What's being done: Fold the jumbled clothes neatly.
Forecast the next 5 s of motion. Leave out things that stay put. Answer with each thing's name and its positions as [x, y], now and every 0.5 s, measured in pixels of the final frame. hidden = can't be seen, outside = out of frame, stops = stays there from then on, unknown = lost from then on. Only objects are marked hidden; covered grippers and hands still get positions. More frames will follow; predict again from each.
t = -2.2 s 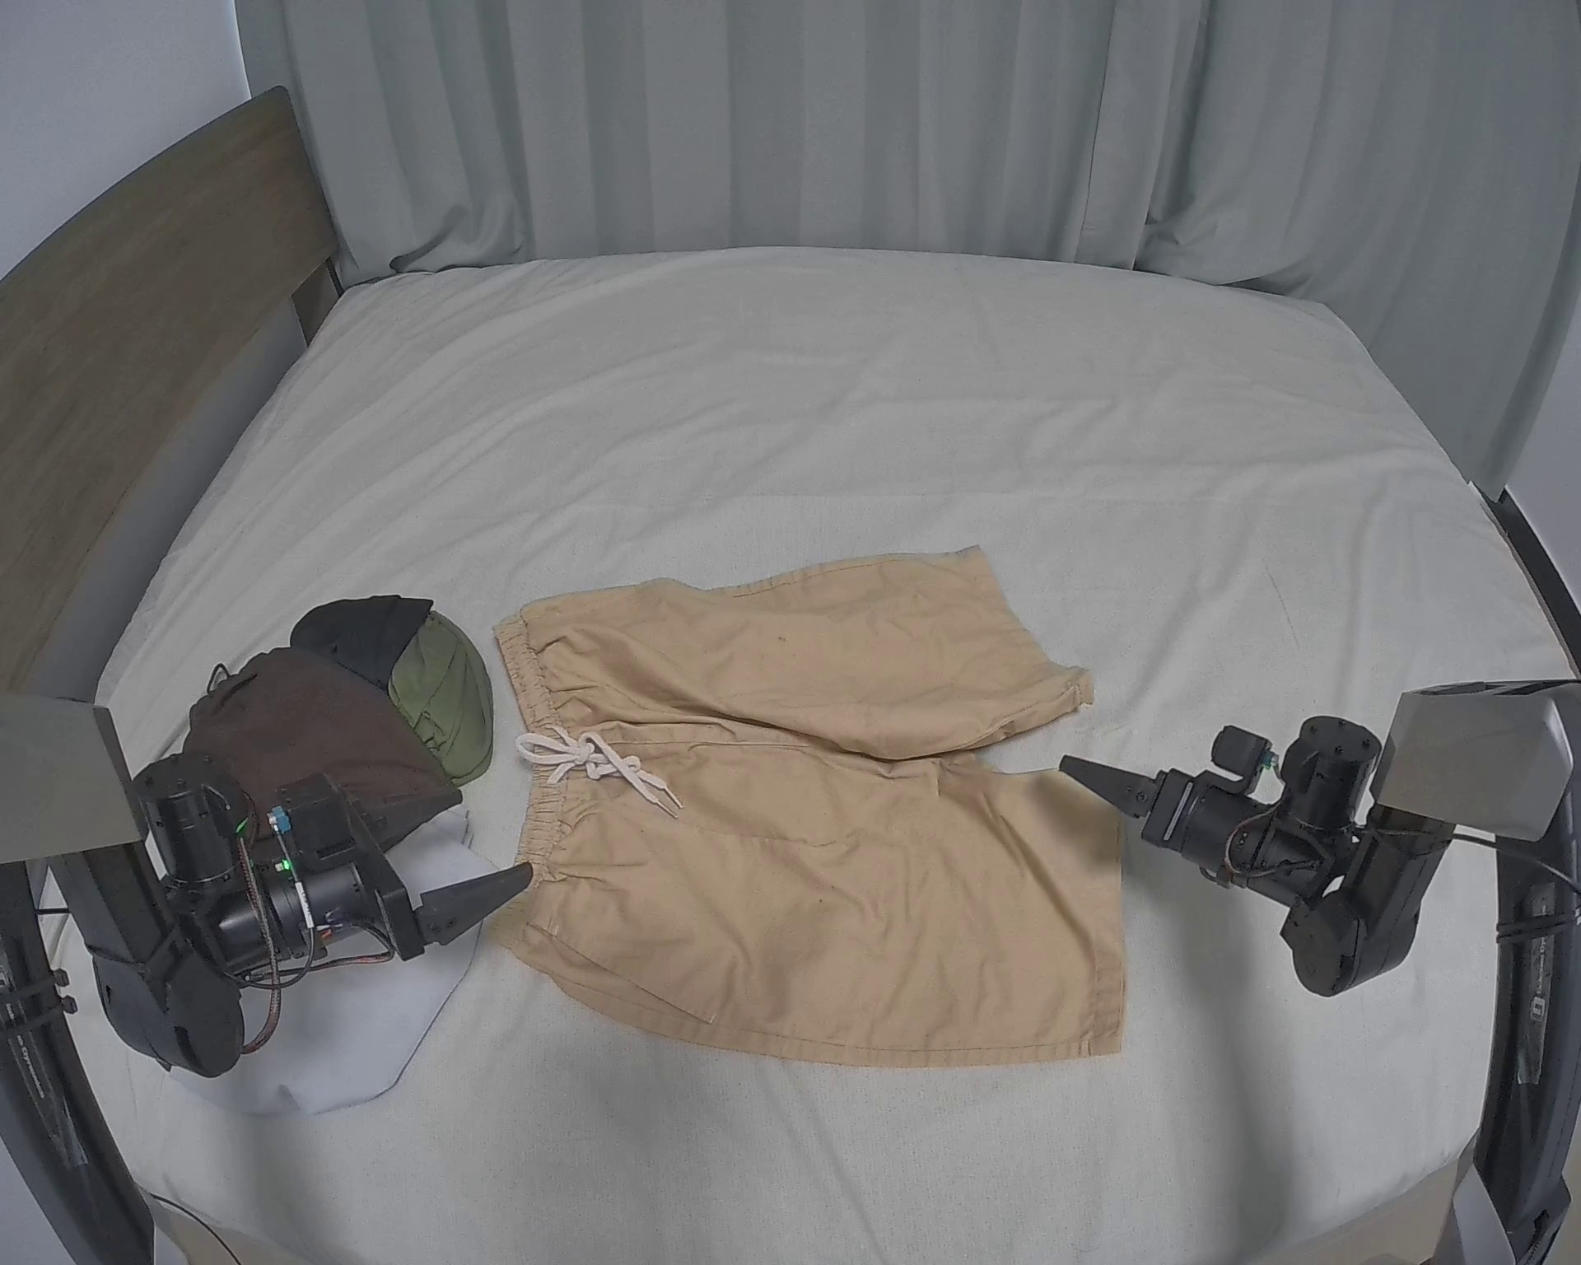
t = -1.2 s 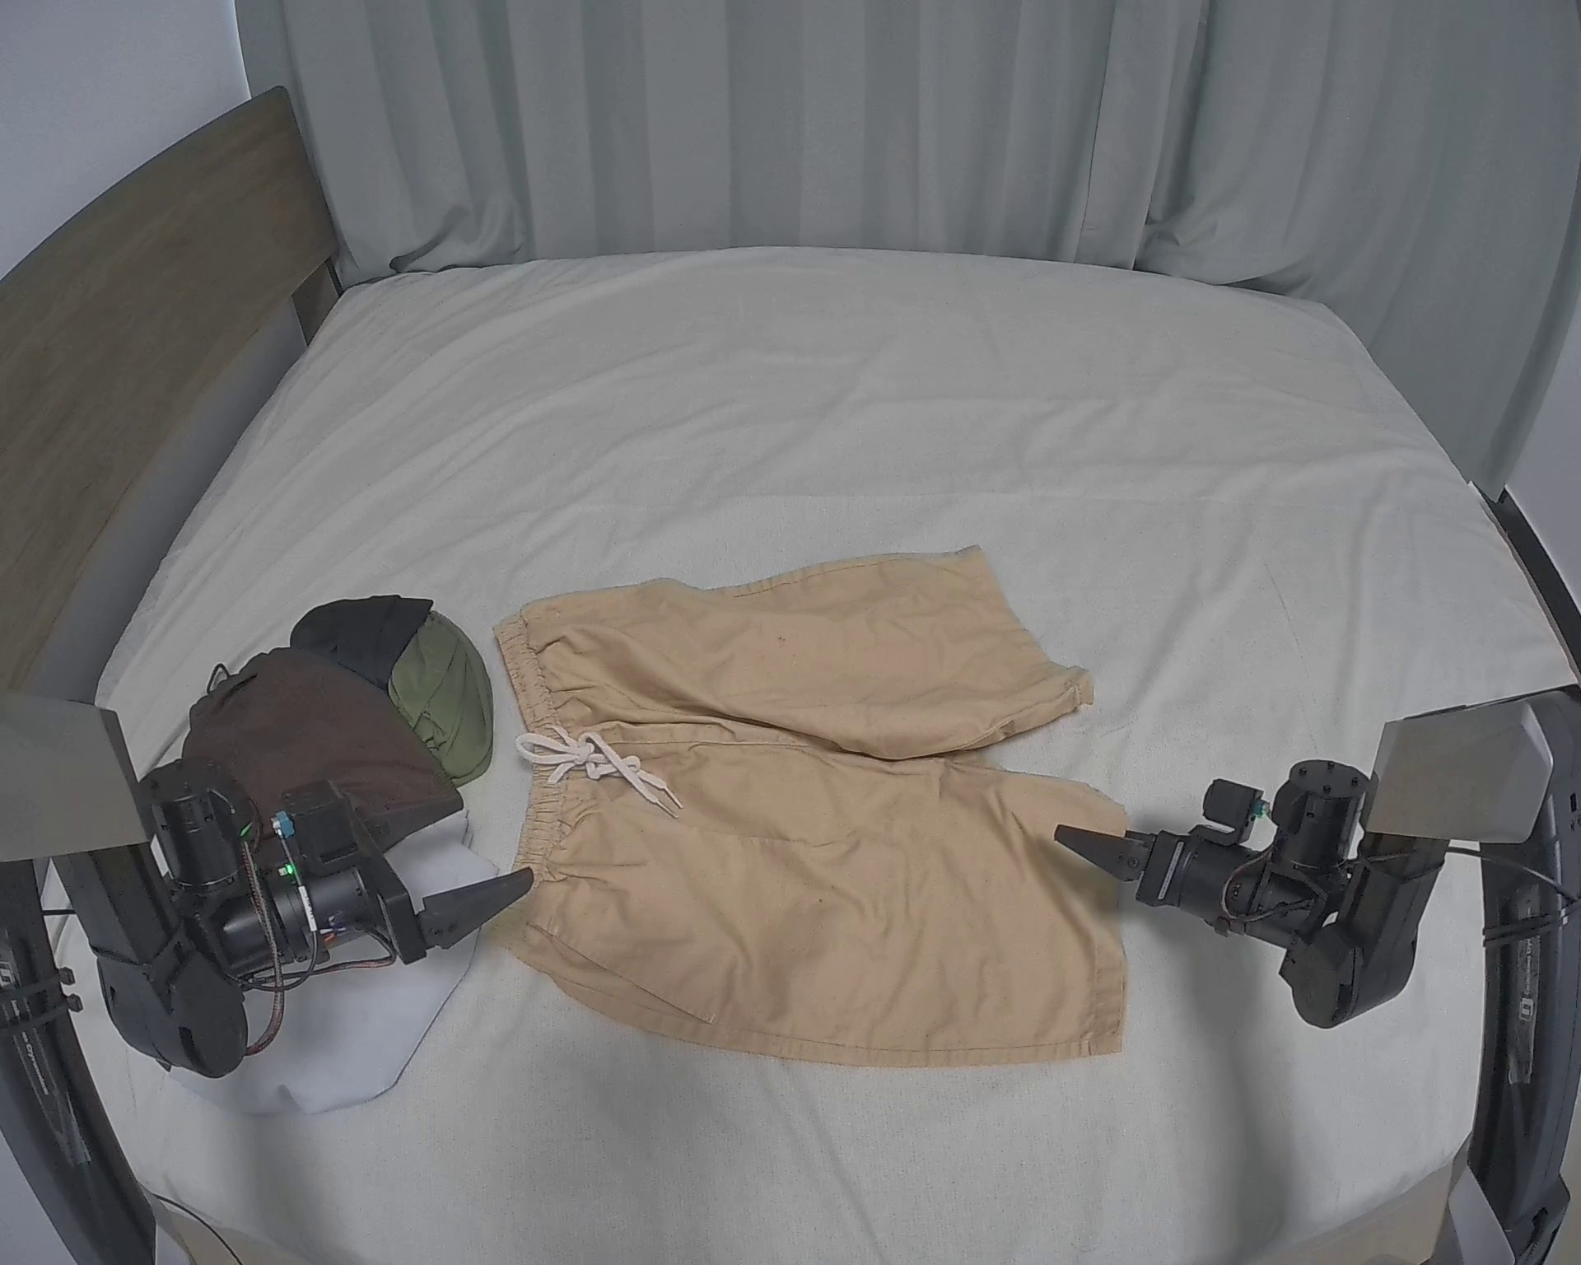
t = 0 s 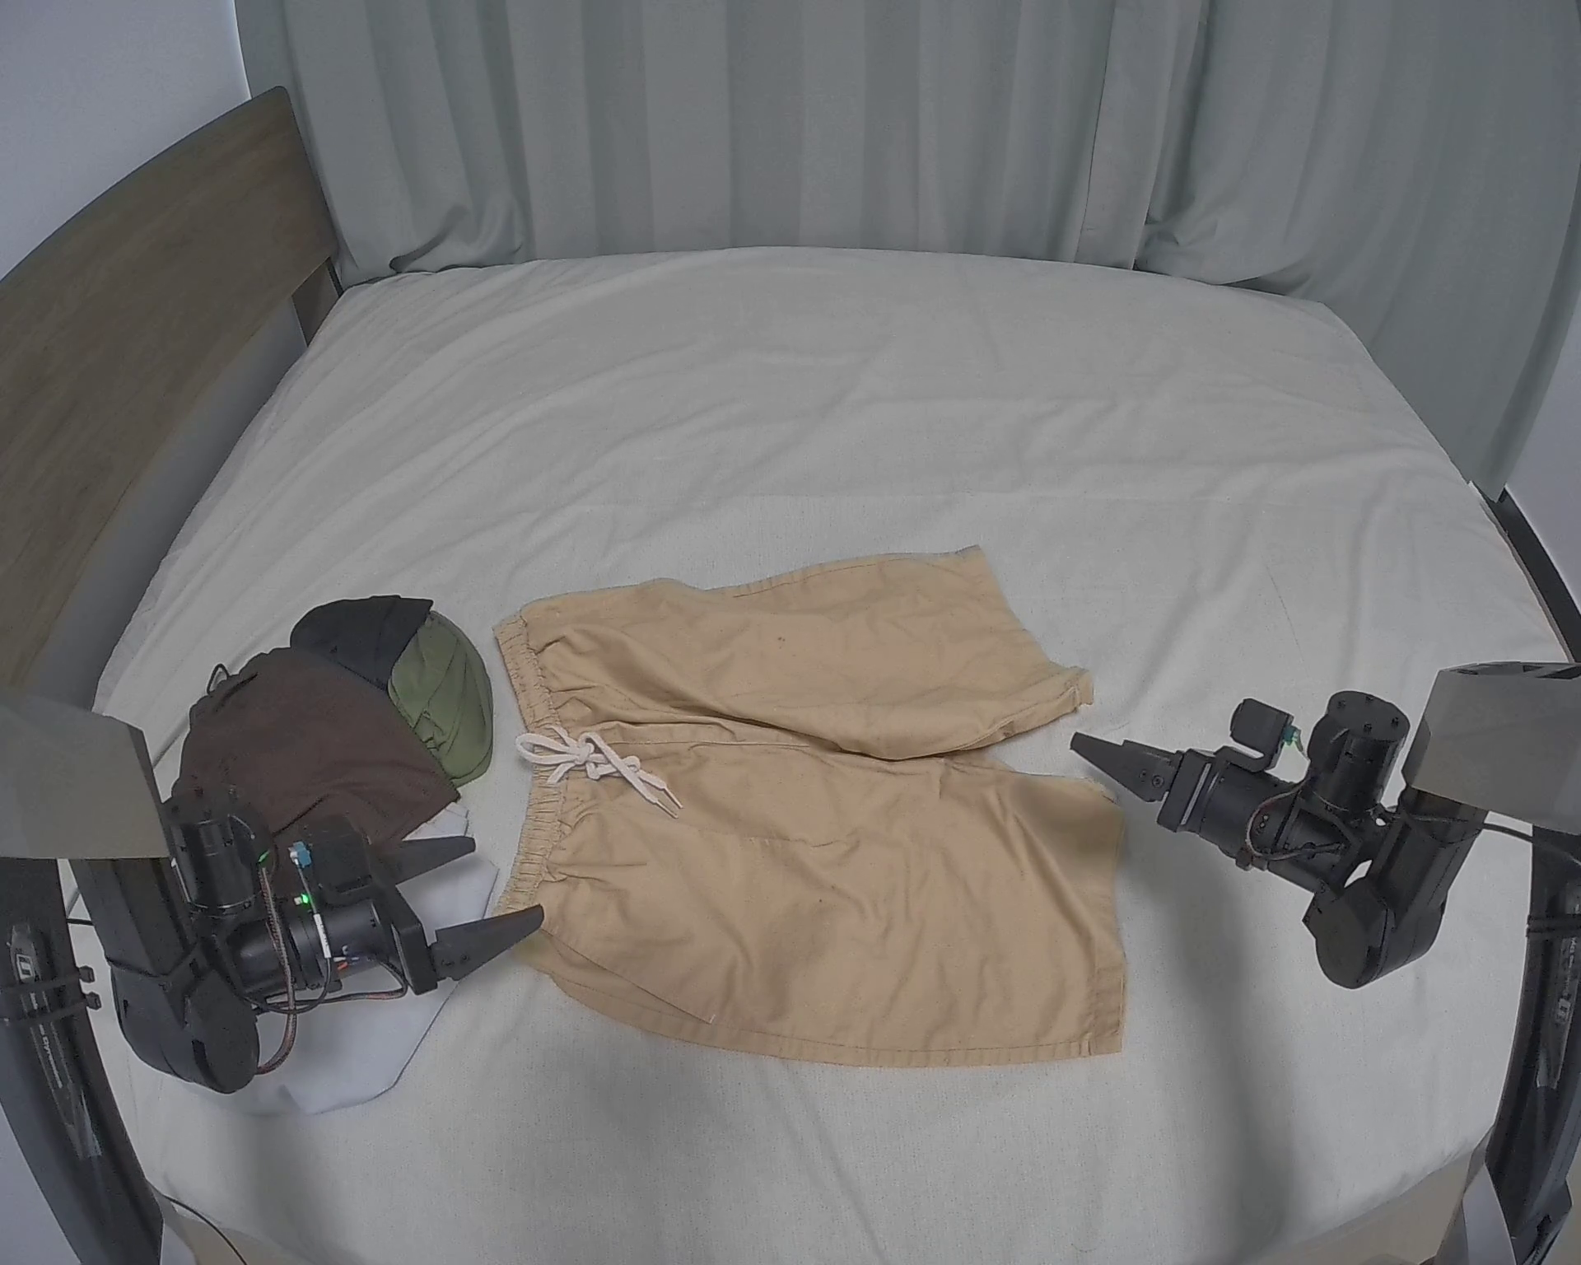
tan drawstring shorts: [810, 810] [810, 810] [810, 810] [810, 811] [810, 811] [810, 812] [810, 813] [809, 816] [808, 818] [807, 826] [803, 852]
robot's left gripper: [475, 887] [485, 951] [482, 953] [497, 928] [500, 925] [501, 926] [499, 923] [498, 922] [497, 922] [454, 940] [439, 981]
robot's right gripper: [1128, 751] [1100, 755] [1101, 751] [1104, 749] [1110, 776] [1129, 909] [1124, 1001] [1110, 1020] [1108, 1034] [1122, 1034] [1141, 1065]

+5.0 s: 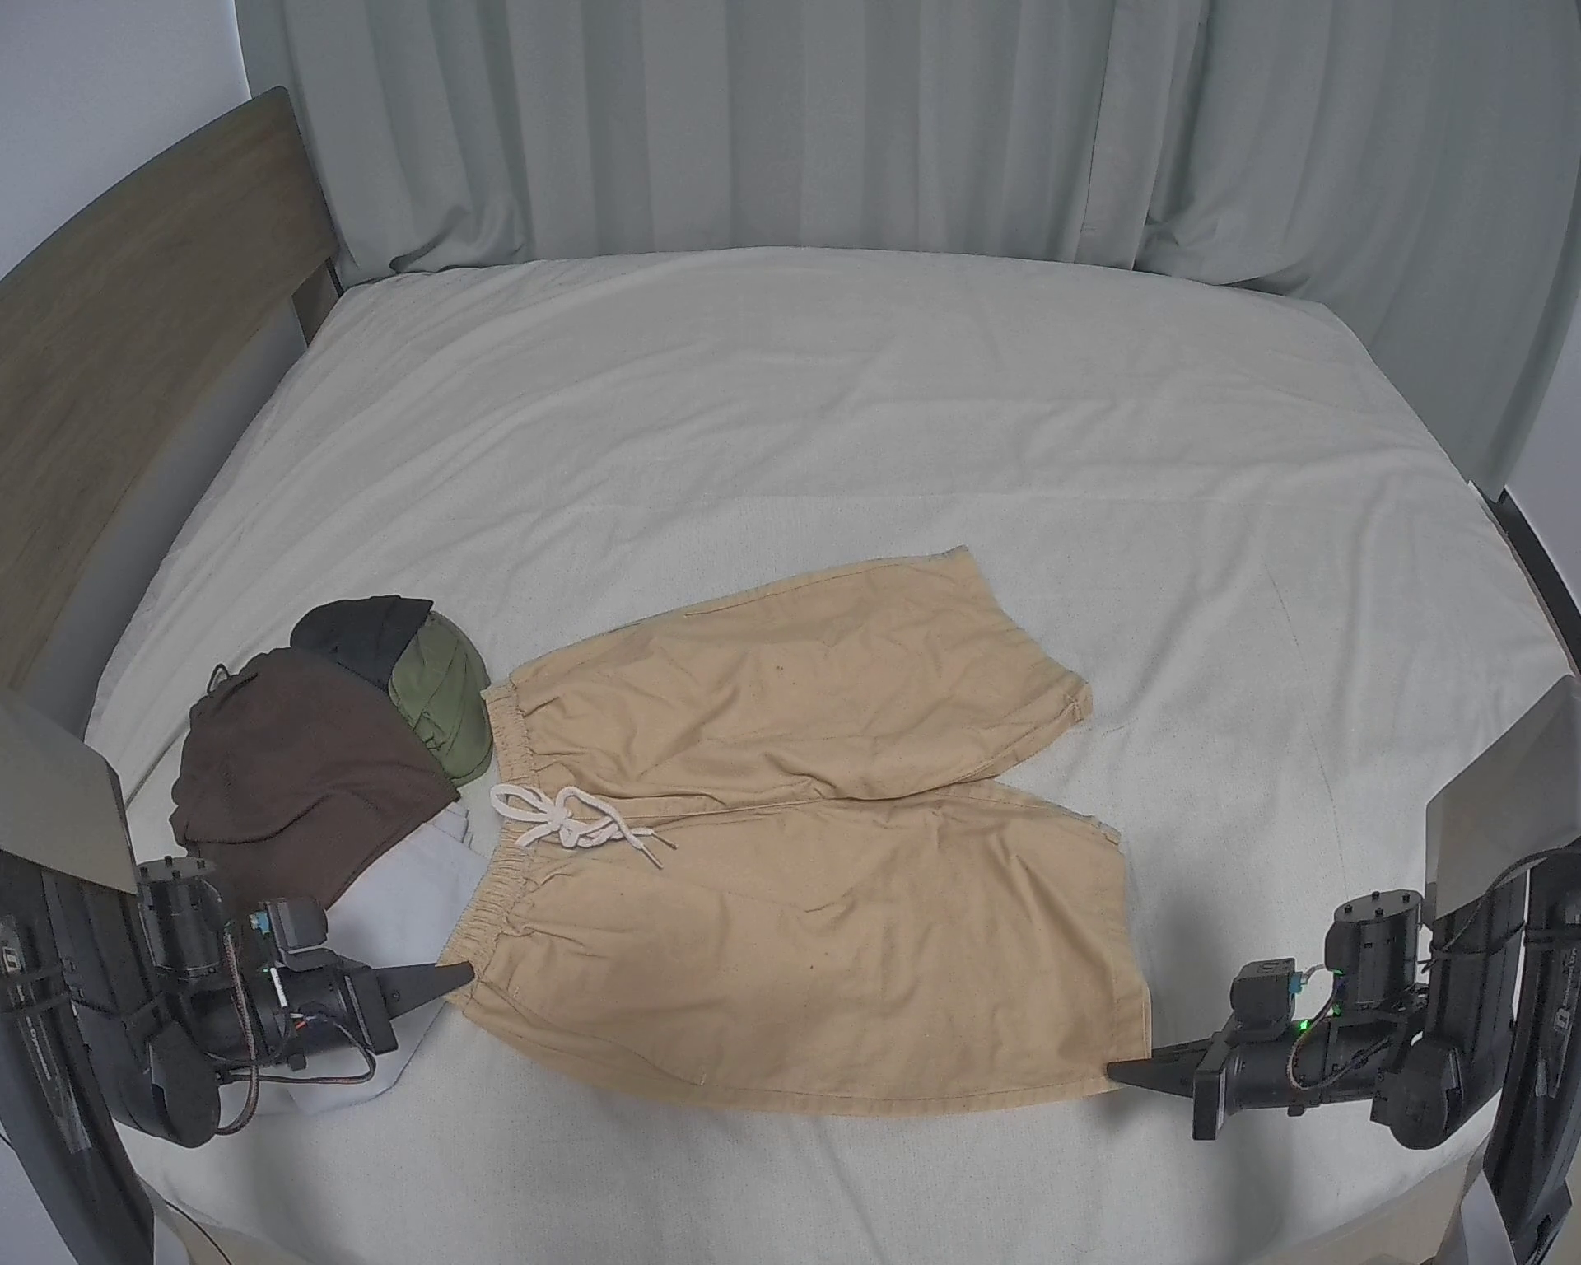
tan drawstring shorts: [803, 852] [805, 880] [805, 892] [805, 904] [797, 889] [792, 876] [789, 860] [787, 841] [787, 821] [789, 803] [792, 785]
robot's left gripper: [439, 981] [435, 1022] [433, 1076] [434, 1073] [433, 1006] [428, 977] [423, 950] [417, 925] [404, 889] [400, 873] [394, 859]
robot's right gripper: [1141, 1065] [1154, 1110] [1172, 1136] [1173, 1112] [1166, 1021] [1164, 1019] [1167, 978] [1163, 935] [1170, 860] [1163, 788] [1138, 695]

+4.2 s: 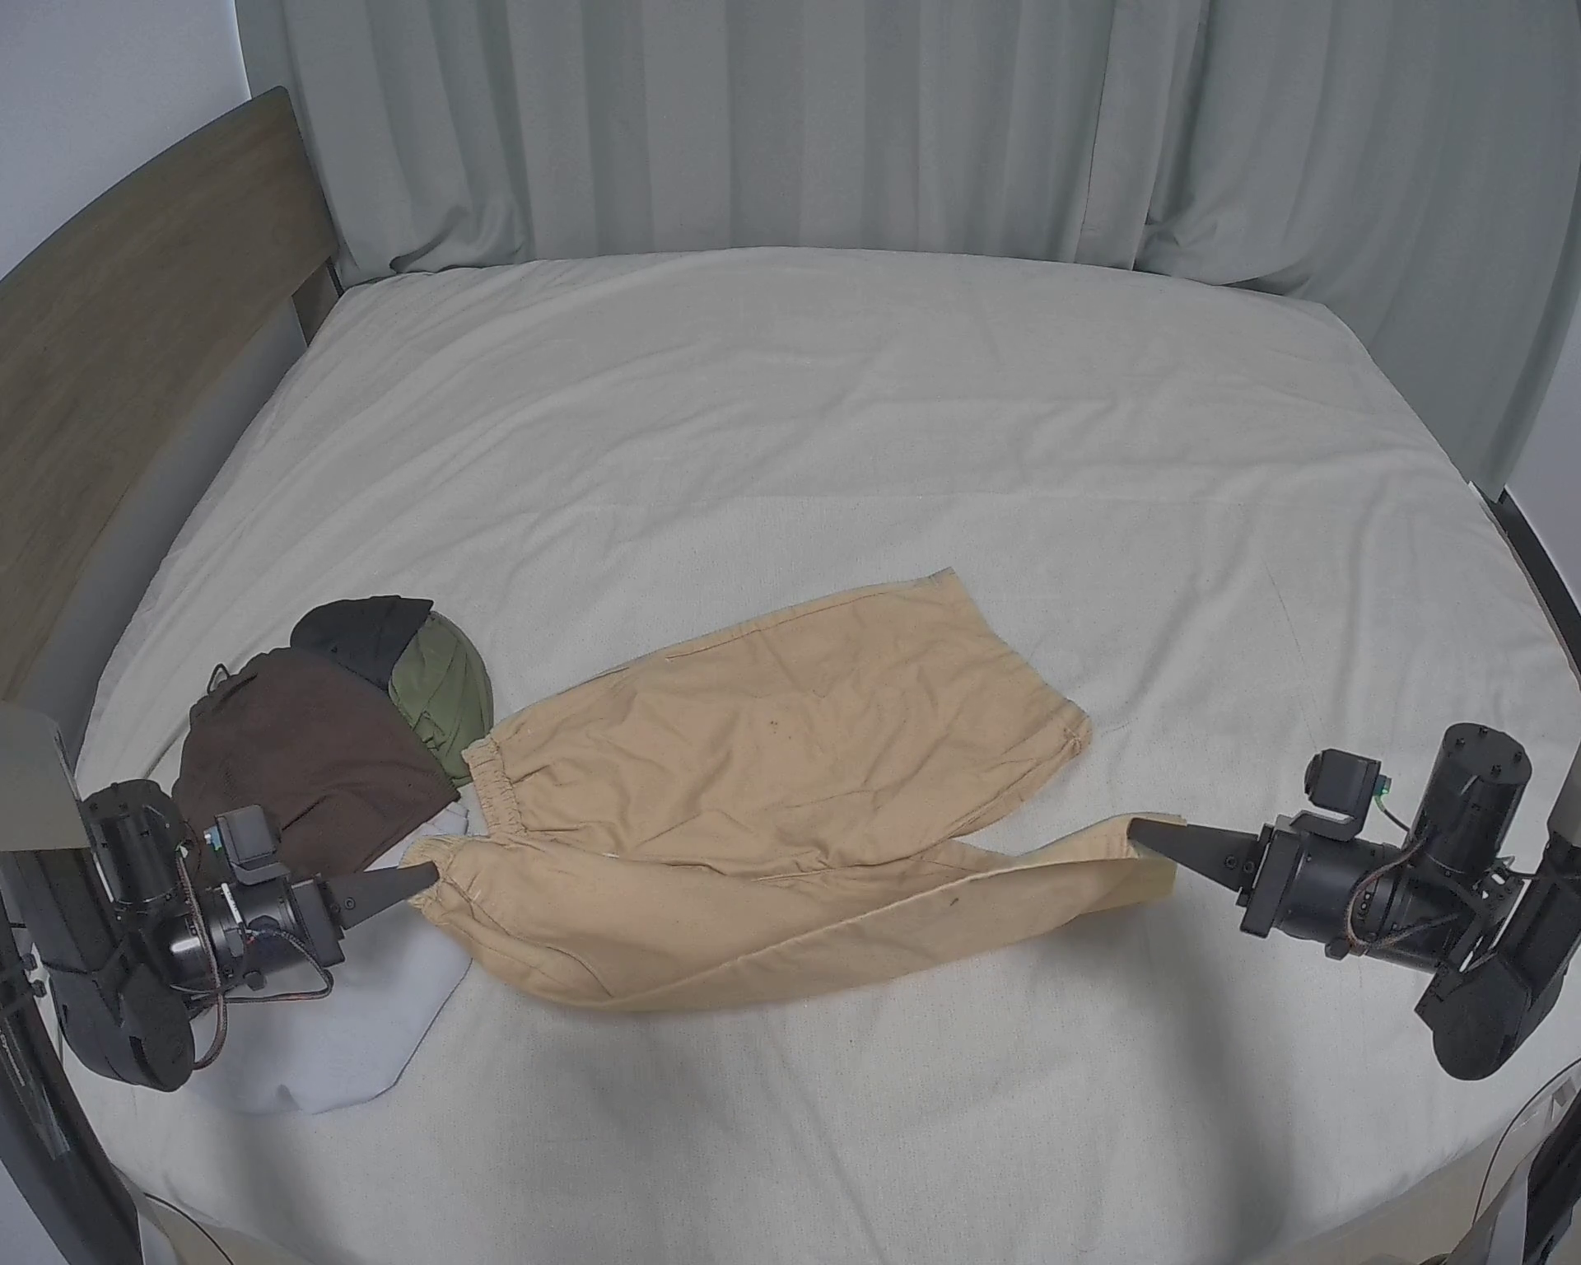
tan drawstring shorts: [788, 813] [790, 796] [793, 778] [795, 761] [795, 751] [794, 741] [793, 741] [793, 745] [786, 751] stops
robot's left gripper: [402, 883] [400, 869] [394, 852] [395, 833] [406, 813] [408, 798] [414, 798] [425, 799] [429, 800] [421, 785] [396, 716]
robot's right gripper: [1171, 835] [1152, 748] [1126, 671] [1103, 611] [1070, 581] [1052, 555] [1042, 553] [1038, 571] [1044, 557] [1037, 589] [1026, 680]

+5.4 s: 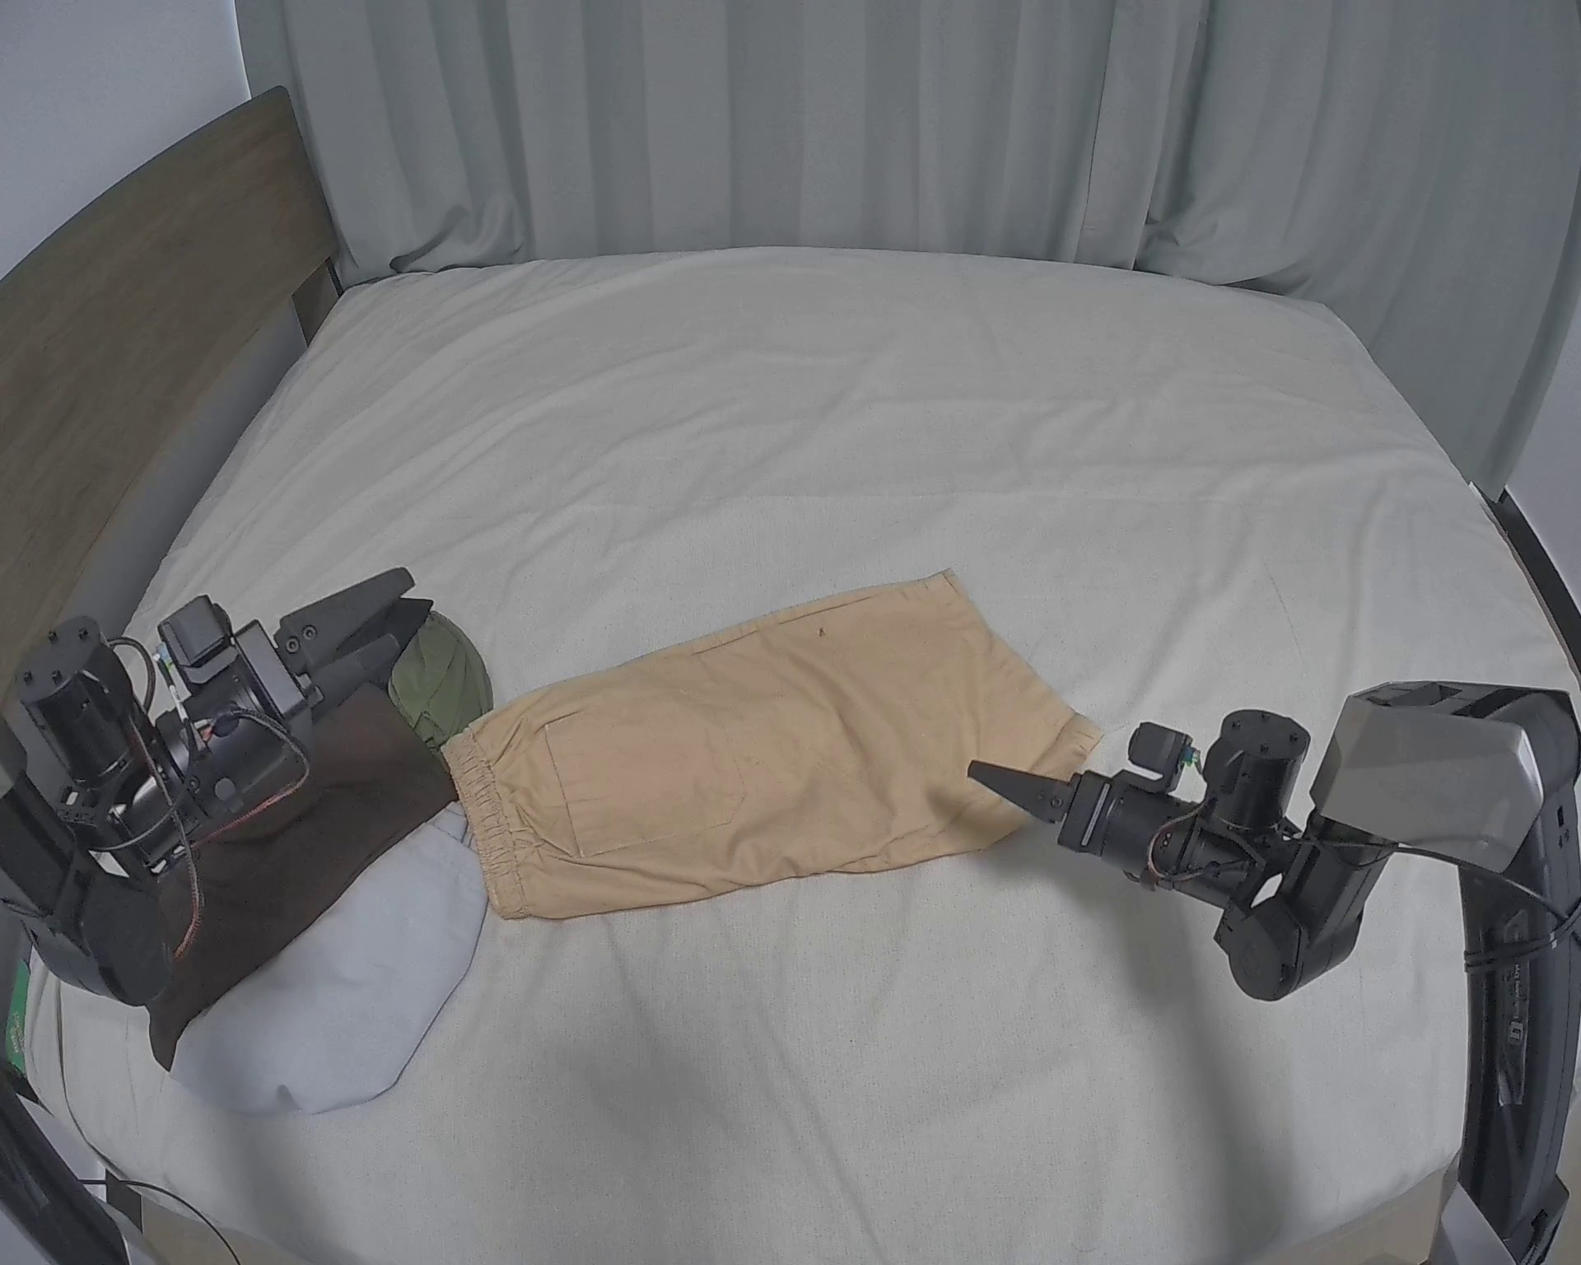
tan drawstring shorts: [773, 754] [773, 754] [773, 754] [773, 754] [778, 759] [785, 767] [800, 785] [848, 842] [865, 884] stops
robot's left gripper: [368, 638] [340, 587] [338, 590] [345, 593] [368, 610] [375, 622] [386, 631] [390, 636] [413, 665] [425, 678] [426, 689]
robot's right gripper: [1026, 779] [1030, 855] [987, 841] [922, 827] [915, 821] [919, 831] [947, 868] [999, 940] [1014, 1000] [1014, 1027] [994, 1046]

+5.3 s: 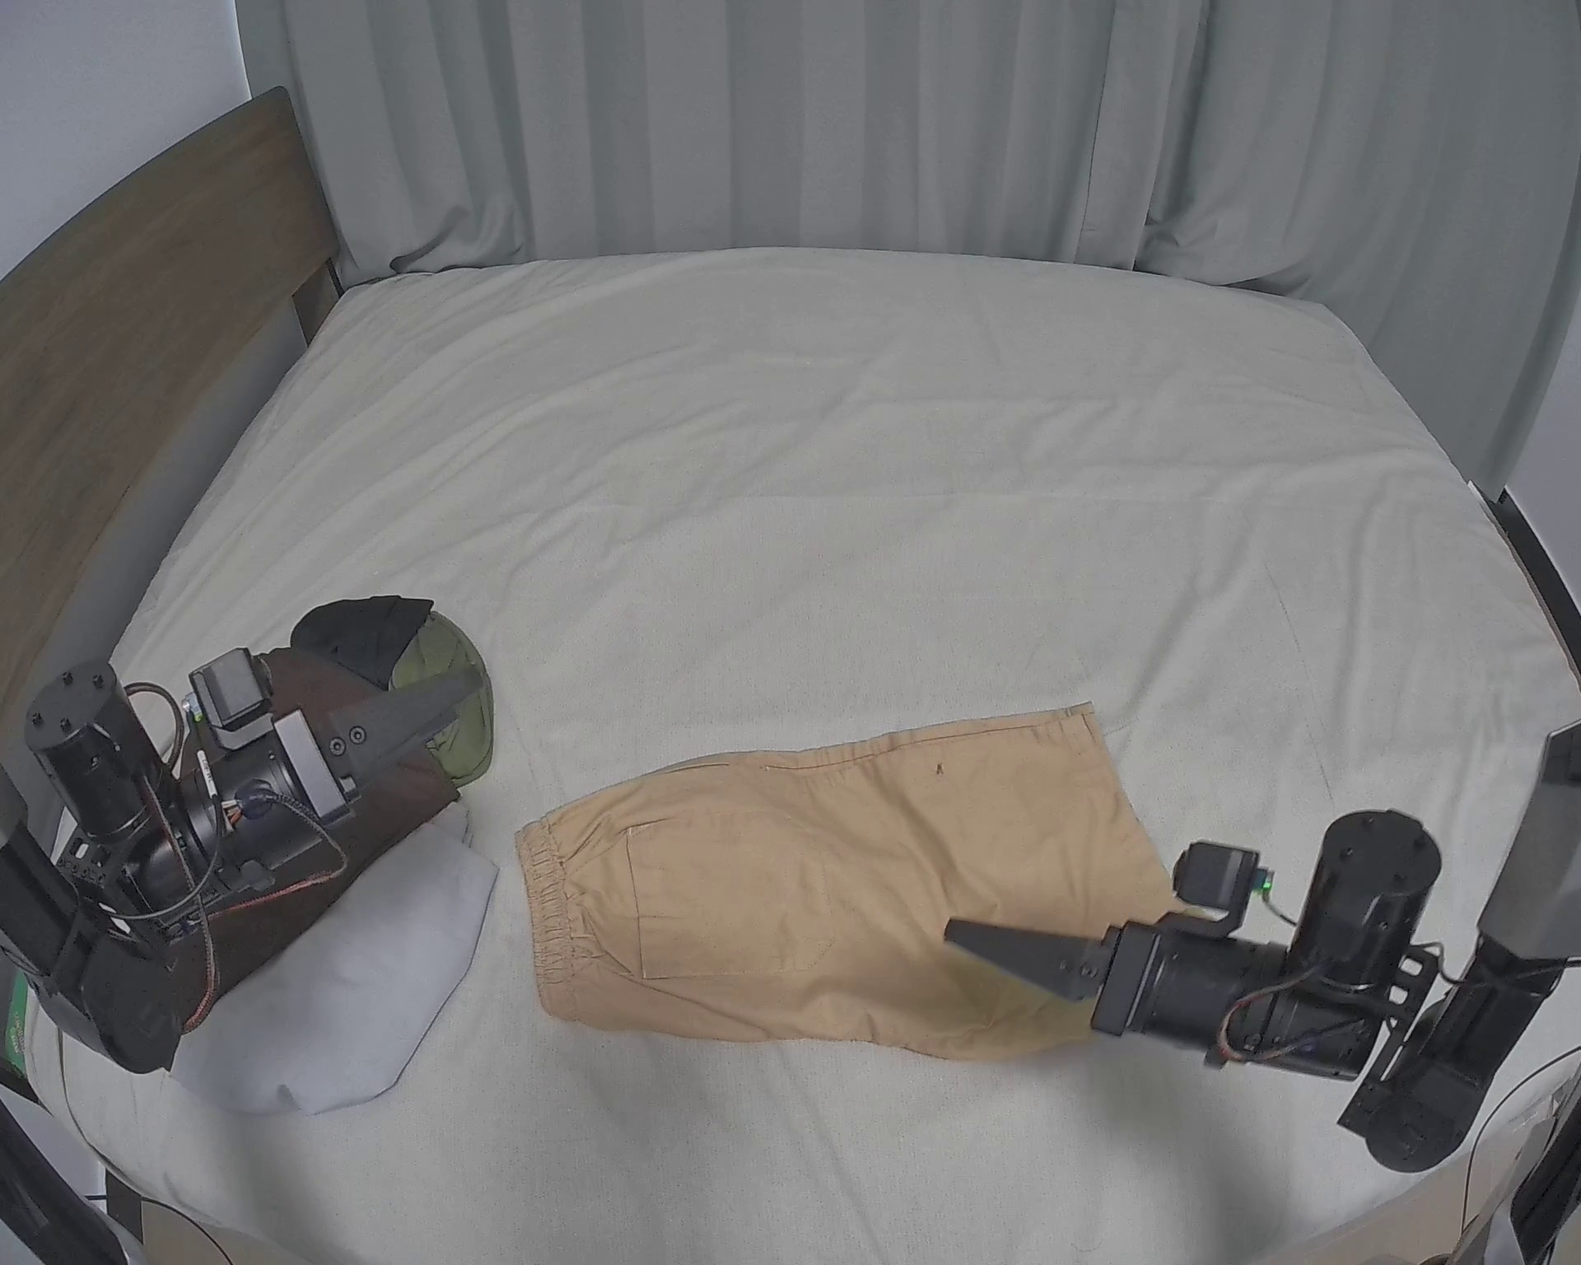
tan drawstring shorts: [867, 892] [867, 892] [867, 892] [867, 892] [867, 892] [867, 892] [867, 892] [867, 892] [865, 891] [859, 889] [830, 892]
robot's left gripper: [426, 718] [421, 746] [466, 825] [492, 883] [510, 929] [526, 938] [570, 920] [590, 915] [588, 914] [577, 898] [551, 901]
robot's right gripper: [1022, 941] [1098, 834] [1104, 826] [1103, 831] [1101, 838] [1089, 856] [1083, 864] [1082, 864] [1083, 863] [1078, 919] [1073, 965]

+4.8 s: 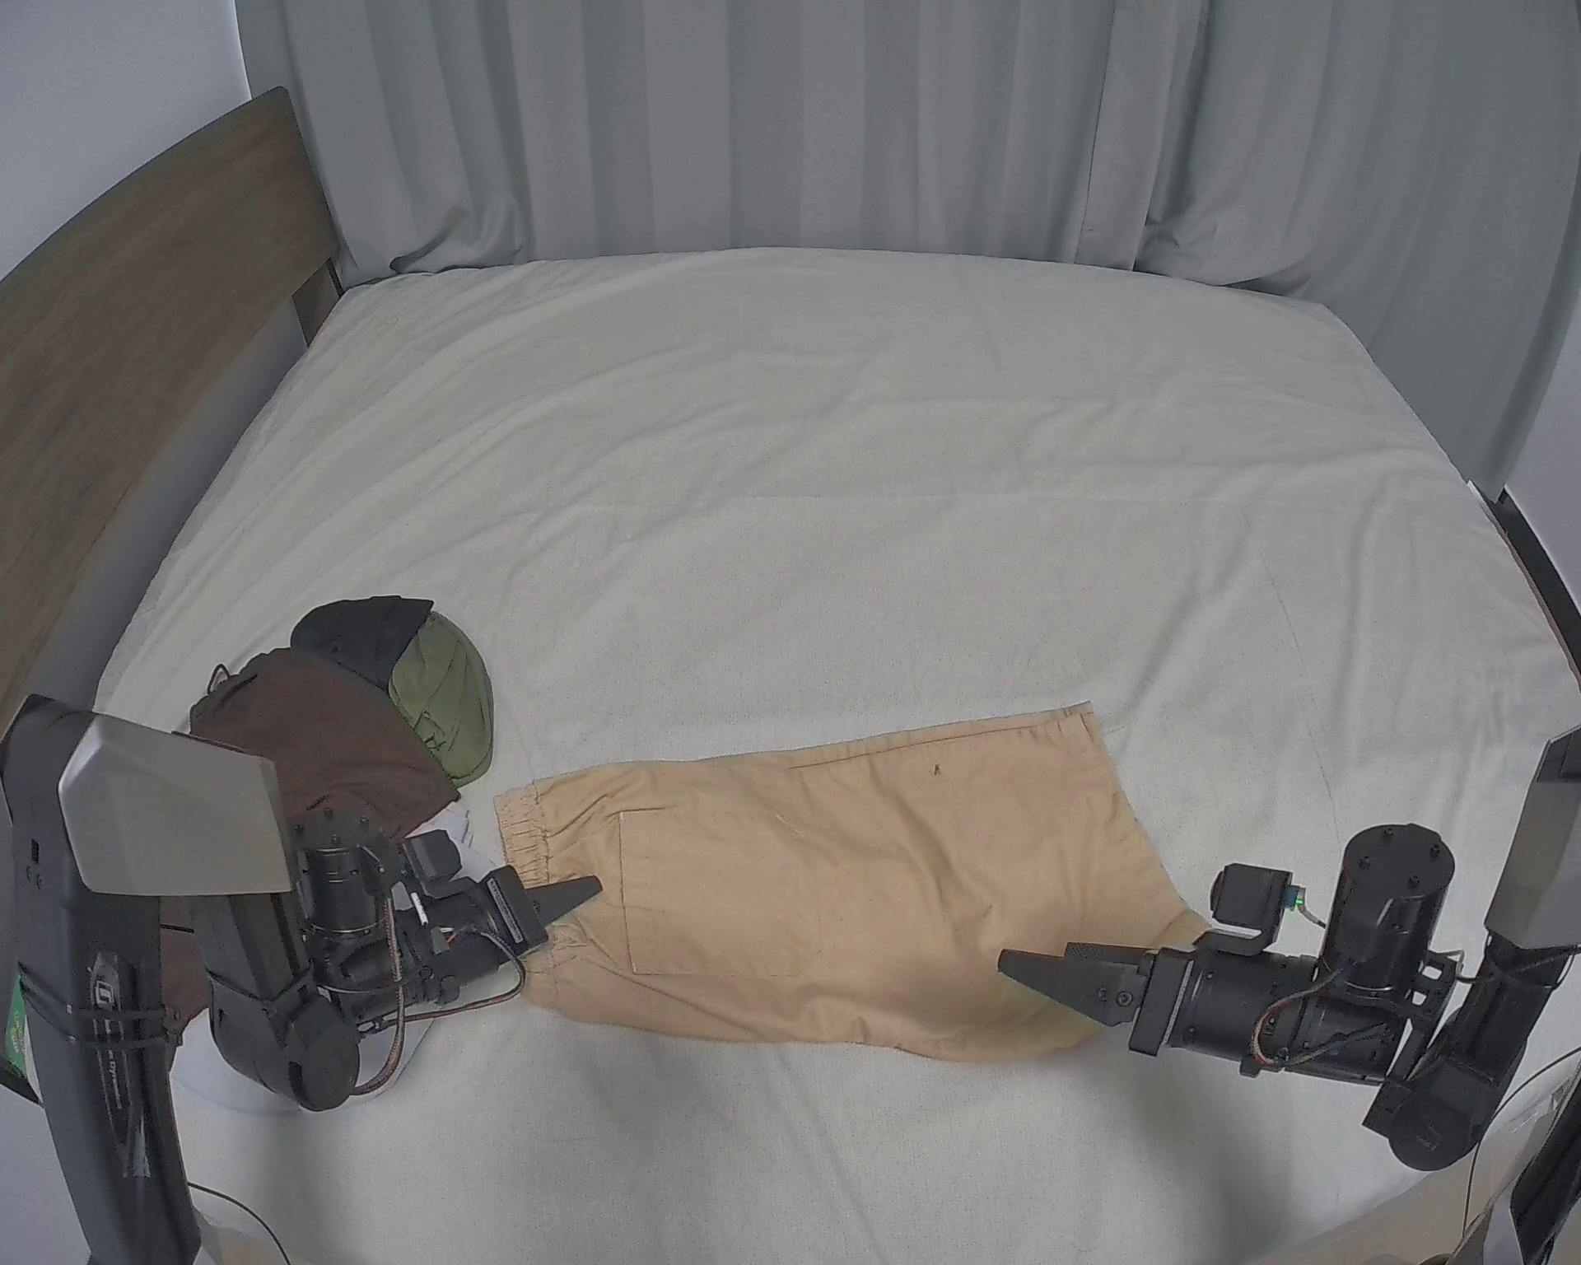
tan drawstring shorts: [855, 889] [793, 896] [744, 899] [734, 901] [757, 904] [784, 903] [812, 902] [841, 903] [870, 907] [880, 912] [884, 917]
robot's left gripper: [570, 898] [492, 882] [436, 860] [442, 865] [504, 868] [571, 883] [628, 838] [708, 827] [781, 847] [813, 863] [834, 883]
robot's right gripper: [1075, 959] [1073, 969] [1072, 970] [1072, 969] [1067, 975] [1065, 972] [1069, 963] [1084, 896] [1101, 846] [1108, 830] [1111, 826]

